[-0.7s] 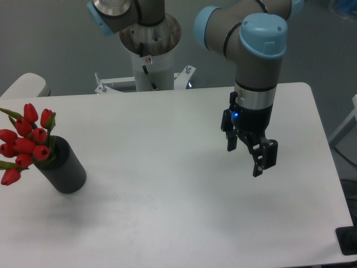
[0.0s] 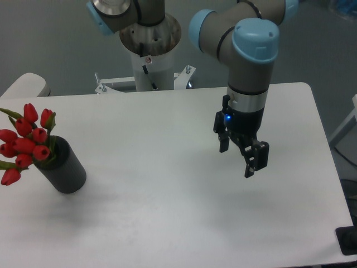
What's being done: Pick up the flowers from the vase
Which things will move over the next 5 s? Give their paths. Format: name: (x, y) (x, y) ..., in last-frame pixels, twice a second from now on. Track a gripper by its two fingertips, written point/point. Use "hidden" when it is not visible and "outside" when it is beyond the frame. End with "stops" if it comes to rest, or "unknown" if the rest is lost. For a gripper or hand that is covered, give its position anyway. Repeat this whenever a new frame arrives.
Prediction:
gripper: (248, 175)/(224, 151) (228, 173)/(204, 151) (196, 170)/(171, 148) (150, 163)/(124, 139) (110, 162)/(88, 135) (83, 160)/(63, 131) (74, 162)/(58, 133) (61, 162)/(49, 132) (53, 161)/(42, 131) (46, 162)/(36, 131) (40, 159)/(33, 135)

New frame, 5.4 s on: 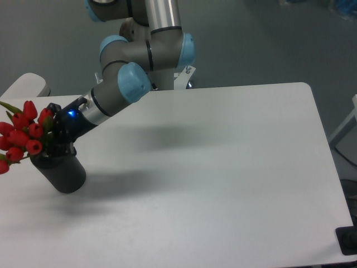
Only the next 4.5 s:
red tulip bouquet: (22, 137) (23, 138) (20, 131) (16, 115) (12, 103) (17, 89) (56, 101) (160, 146) (186, 156) (204, 163)
gripper: (38, 158)/(32, 139) (36, 155)/(32, 142) (32, 150)/(28, 137) (21, 137)/(15, 124) (16, 130)/(8, 116) (14, 116)/(5, 101) (67, 128)/(55, 115) (168, 171)/(155, 160) (202, 184)/(189, 175) (205, 184)/(192, 175)

